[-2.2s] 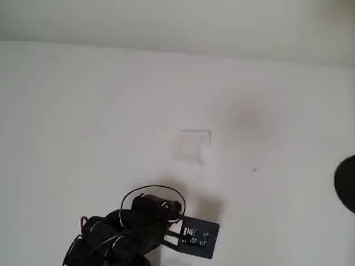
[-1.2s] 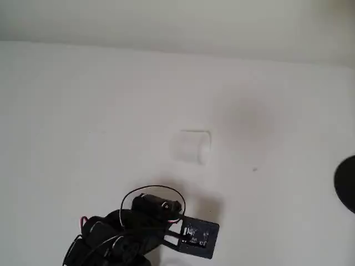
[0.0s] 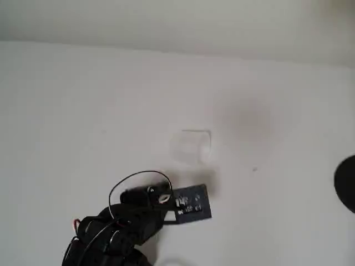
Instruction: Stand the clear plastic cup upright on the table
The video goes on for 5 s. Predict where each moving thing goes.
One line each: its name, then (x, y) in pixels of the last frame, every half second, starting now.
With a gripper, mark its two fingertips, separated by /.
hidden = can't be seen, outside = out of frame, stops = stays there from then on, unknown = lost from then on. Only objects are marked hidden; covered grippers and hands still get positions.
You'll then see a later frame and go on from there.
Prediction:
clear plastic cup: (191, 147) (191, 147) (193, 141) (188, 125) (164, 92) (191, 144) (194, 147) stops
gripper: (173, 184)/(172, 180) (169, 175)/(180, 122) (199, 156)/(211, 126) (199, 125)/(201, 99) (179, 73)/(152, 54) (209, 135)/(180, 124) (209, 151)/(162, 133) (193, 120)/(148, 71) (176, 184)/(176, 183) (177, 199)/(177, 199) (177, 199)/(177, 199)

